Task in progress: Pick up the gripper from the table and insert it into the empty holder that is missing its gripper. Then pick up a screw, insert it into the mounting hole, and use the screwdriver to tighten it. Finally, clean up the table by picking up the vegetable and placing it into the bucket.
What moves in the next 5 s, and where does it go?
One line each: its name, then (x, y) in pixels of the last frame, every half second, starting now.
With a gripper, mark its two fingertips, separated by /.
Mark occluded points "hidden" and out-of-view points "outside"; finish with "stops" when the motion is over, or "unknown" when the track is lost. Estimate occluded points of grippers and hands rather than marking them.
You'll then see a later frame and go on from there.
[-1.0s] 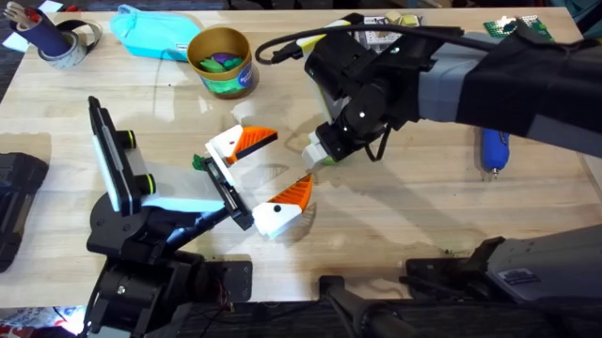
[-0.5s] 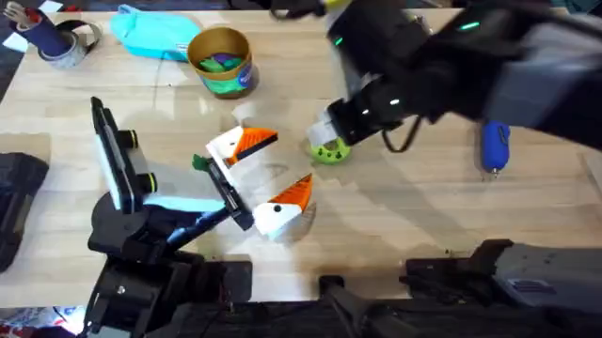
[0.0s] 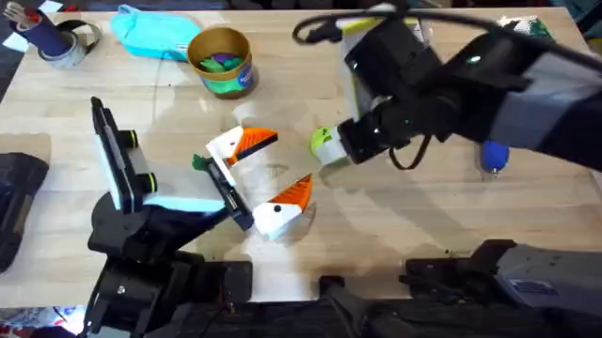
right gripper: (334, 147)/(340, 155) (338, 148)/(344, 156) (336, 148)/(342, 156) (336, 148)/(342, 156) (334, 147)/(340, 154) (336, 149)/(339, 152) (342, 141)/(344, 144) (337, 118)/(340, 121) (292, 127)/(295, 129) (247, 135)/(250, 138) (244, 138)/(247, 141)

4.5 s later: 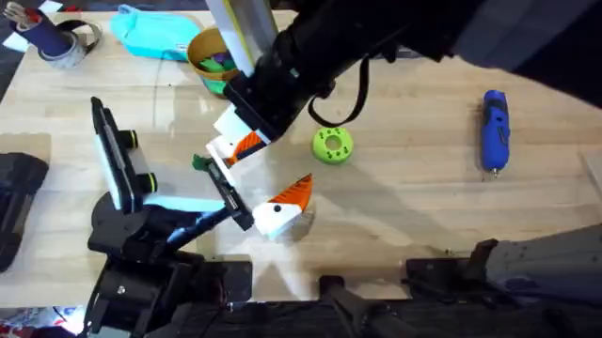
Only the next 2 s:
right gripper: (247, 135)/(250, 138) (244, 138)/(247, 141) (241, 141)/(244, 143) (240, 144)/(242, 147) (239, 147)/(242, 150)

